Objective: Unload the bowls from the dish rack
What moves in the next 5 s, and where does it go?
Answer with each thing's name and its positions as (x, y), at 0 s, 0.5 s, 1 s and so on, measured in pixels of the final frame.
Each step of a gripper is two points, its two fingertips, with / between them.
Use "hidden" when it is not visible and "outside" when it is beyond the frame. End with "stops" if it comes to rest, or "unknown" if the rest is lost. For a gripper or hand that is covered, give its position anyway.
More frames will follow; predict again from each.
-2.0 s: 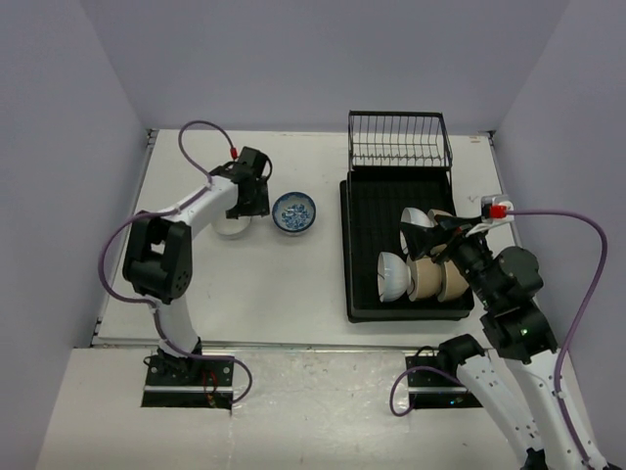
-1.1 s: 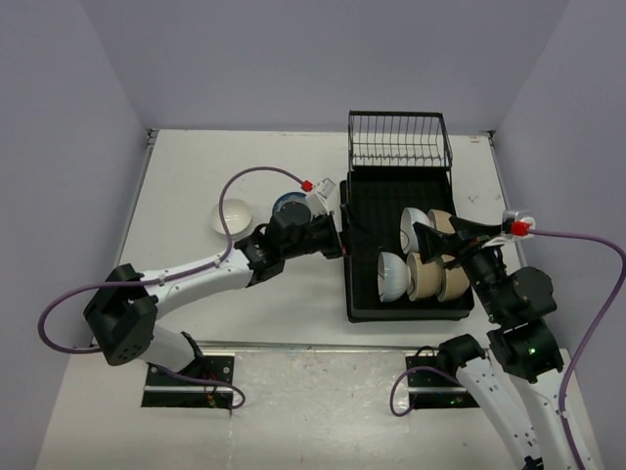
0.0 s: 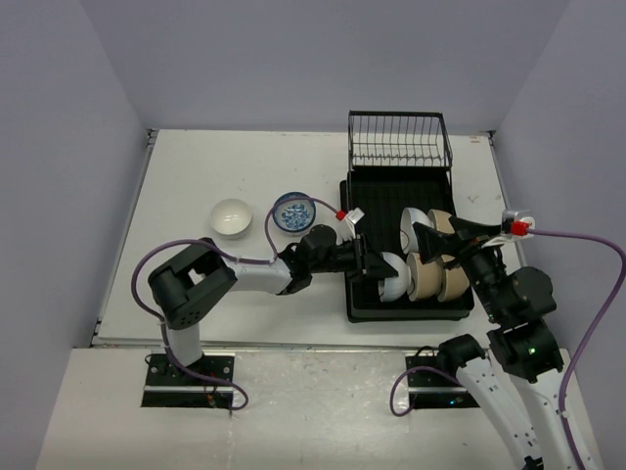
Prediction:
white bowl: (393, 277) (394, 277) (399, 275) (399, 276) (395, 277) (394, 277) (393, 276) (399, 275) (397, 275) (390, 263) (350, 208)
robot's left gripper: (392, 276)/(397, 274) (399, 275)/(399, 274) (401, 274)/(401, 274) (400, 274)/(400, 274) (395, 277)/(395, 276) (391, 276)/(391, 276) (393, 276)/(394, 276) (402, 272)/(402, 272) (398, 274)/(398, 274) (394, 271)/(394, 271) (362, 203)/(362, 204)

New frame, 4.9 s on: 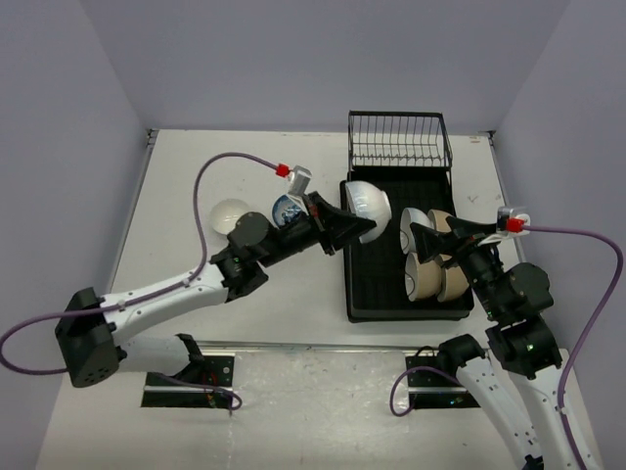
white bowl: (368, 211) (228, 192) (228, 203) (229, 212) (230, 217) stops
robot's left gripper: (373, 219)/(373, 220) (257, 187)/(258, 187) (246, 195)/(246, 195) (250, 209)/(250, 209) (247, 217)/(248, 217) (238, 215)/(250, 217) (235, 204)/(249, 205) (291, 188)/(323, 190) (380, 223)/(398, 215) (407, 220)/(420, 212) (413, 224)/(421, 219)
robot's right gripper: (413, 223)/(447, 216) (411, 223)/(444, 216) (408, 224)/(440, 216) (408, 224)/(440, 216) (408, 224)/(440, 216) (407, 224)/(440, 216) (407, 224)/(440, 216) (409, 224)/(442, 216) (452, 214)/(489, 218) (427, 217)/(466, 217) (420, 224)/(458, 220)

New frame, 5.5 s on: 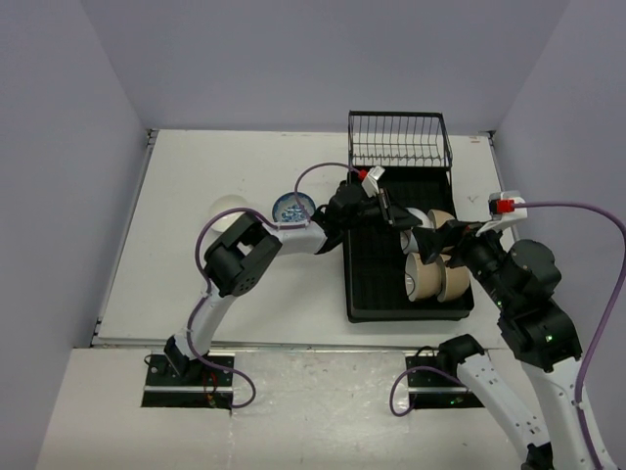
white bowl: (416, 230) (418, 230) (420, 229) (421, 223) (410, 215) (375, 179) (297, 195) (228, 210) stops
robot's left gripper: (419, 225)/(421, 223) (424, 224)/(424, 224) (422, 225)/(422, 225) (419, 218)/(419, 217) (408, 214)/(408, 214) (379, 172)/(379, 172) (252, 189)/(252, 189) (245, 207)/(245, 207) (241, 208)/(249, 208) (228, 194)/(254, 193) (207, 193)/(246, 192)
robot's right gripper: (415, 227)/(452, 222) (413, 227)/(450, 220) (413, 229)/(449, 221) (413, 229)/(448, 221) (413, 230)/(449, 221) (422, 228)/(459, 221) (416, 229)/(452, 220) (414, 231)/(449, 221) (414, 231)/(449, 221) (411, 229)/(446, 220) (401, 234)/(443, 229)

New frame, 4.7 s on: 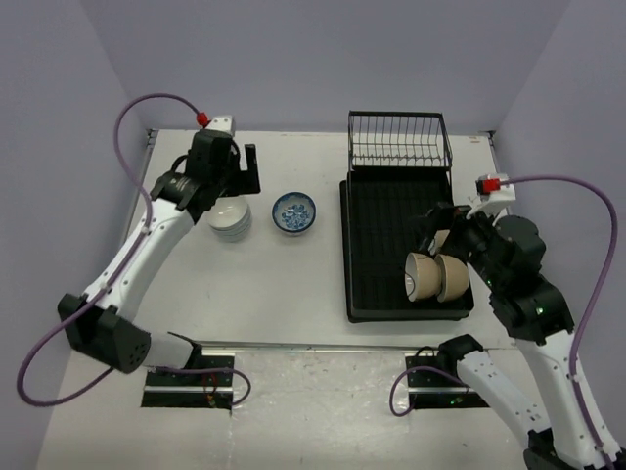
robot's left gripper: (221, 183)/(256, 181) (199, 206)/(239, 205) (204, 230)/(242, 229) (205, 230)/(242, 231) (208, 231)/(244, 235) (212, 231)/(247, 236) stops
robot's right gripper: (411, 218)/(449, 215) (400, 244)/(439, 234) (407, 240)/(445, 231) (426, 226)/(457, 217) (440, 226)/(454, 221) (455, 224)/(457, 223) stops

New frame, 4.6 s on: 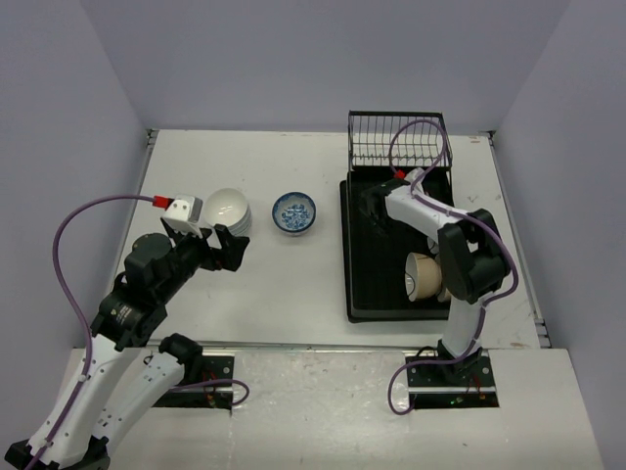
tan bowl: (443, 231) (443, 231) (444, 231) (445, 231) (445, 231) (447, 231) (450, 230) (452, 229) stops

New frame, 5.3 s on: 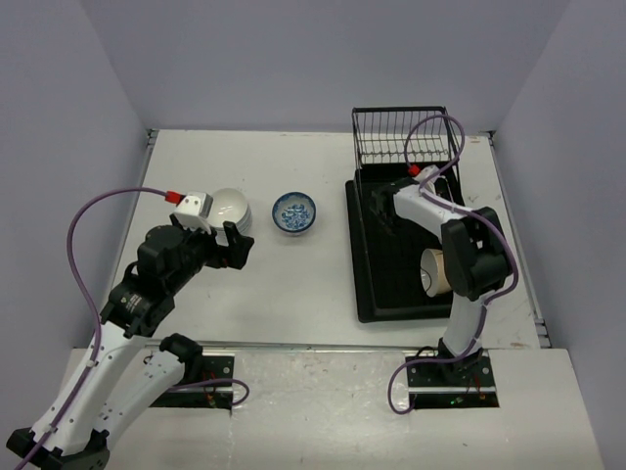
robot's right gripper: (465, 222)/(472, 222) (466, 227)/(473, 228) (467, 228)/(468, 228) (461, 222)/(463, 222) (460, 222)/(461, 222) (453, 211)/(459, 212) (435, 217)/(473, 221) (414, 184)/(451, 193) (440, 218)/(467, 222) (430, 226)/(465, 226) (428, 231)/(464, 232)

